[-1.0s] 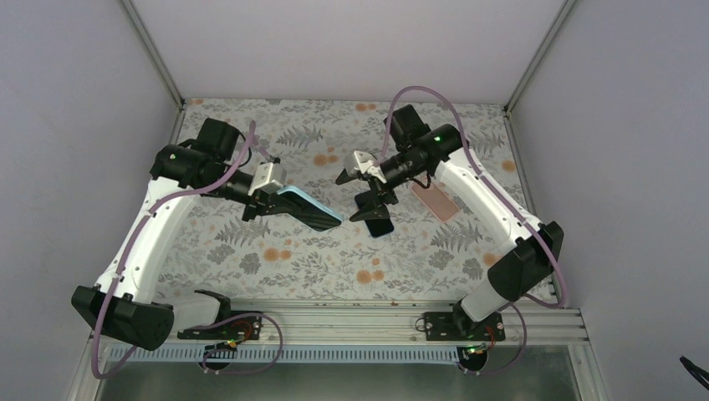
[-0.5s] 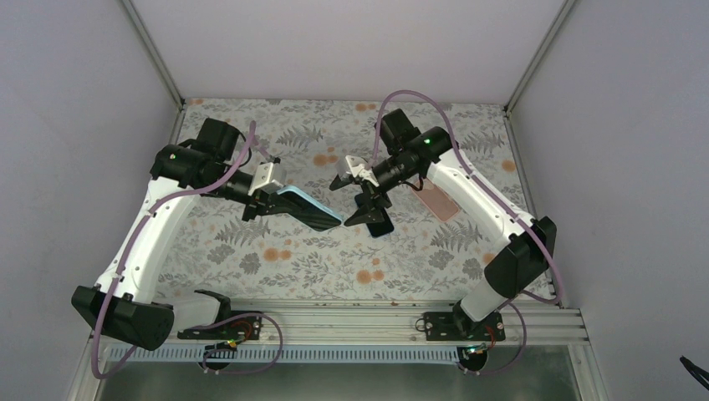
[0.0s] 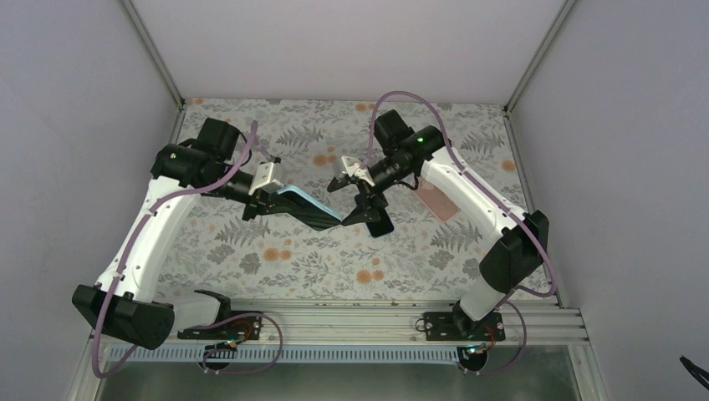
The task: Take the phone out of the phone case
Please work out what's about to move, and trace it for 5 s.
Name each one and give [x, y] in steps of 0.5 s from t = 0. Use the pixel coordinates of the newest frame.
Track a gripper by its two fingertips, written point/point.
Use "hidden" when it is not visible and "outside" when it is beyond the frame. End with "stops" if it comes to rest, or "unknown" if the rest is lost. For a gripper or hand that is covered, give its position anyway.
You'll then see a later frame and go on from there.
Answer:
black phone: [309, 208] [305, 202] [298, 192] [286, 192] [301, 153] [316, 111] [318, 84] [319, 65] [317, 67] [316, 65] [314, 59]
light blue phone case: [309, 207] [306, 201] [298, 191] [286, 191] [301, 152] [316, 110] [318, 84] [320, 65] [318, 67] [317, 65] [315, 59]
robot's left gripper: [301, 204]/[300, 208] [298, 199]/[298, 204] [293, 190]/[293, 195] [280, 188]/[280, 191] [264, 133]/[278, 168] [276, 84]/[302, 126] [326, 75]/[349, 112] [318, 76]/[344, 107] [308, 72]/[336, 103] [312, 71]/[337, 100] [298, 67]/[324, 86]
robot's right gripper: [343, 223]/[330, 190] [337, 211]/[332, 178] [322, 192]/[319, 161] [295, 199]/[289, 169] [281, 174]/[281, 172] [337, 102]/[338, 101] [329, 82]/[331, 82] [328, 81]/[330, 80] [326, 83]/[327, 83] [325, 82]/[327, 82] [320, 74]/[321, 74]

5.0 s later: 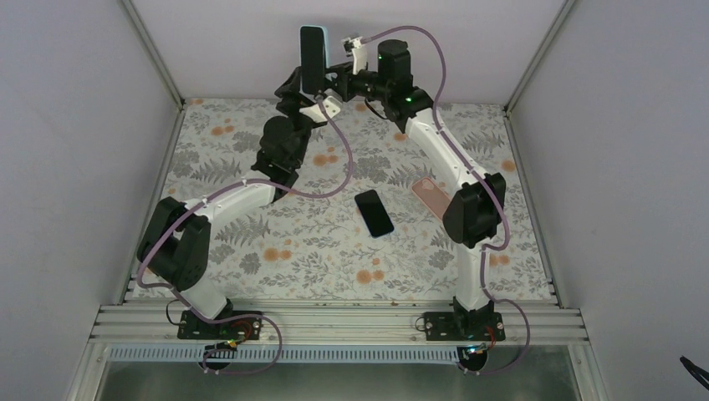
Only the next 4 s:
black phone: [314, 59] [316, 46] [314, 41] [295, 60] [275, 123] [261, 190] [275, 205] [284, 209] [288, 210]
light blue phone case: [315, 59] [317, 46] [316, 41] [319, 54] [355, 109] [394, 168] [395, 176] [396, 181] [397, 183]
robot's left gripper: [297, 67]/[323, 86] [299, 63]/[317, 71] [302, 60]/[308, 61] [283, 77]/[285, 78] [237, 141]/[238, 142] [254, 195]/[255, 197] [276, 213]/[277, 225] [280, 185]/[288, 219] [200, 126]/[233, 151]
robot's right gripper: [320, 74]/[321, 74] [316, 67]/[318, 67] [310, 60]/[311, 59] [320, 70]/[322, 69] [405, 148]/[407, 147] [402, 176]/[403, 176] [403, 185]/[405, 184] [401, 191]/[422, 181] [421, 161]/[453, 140]

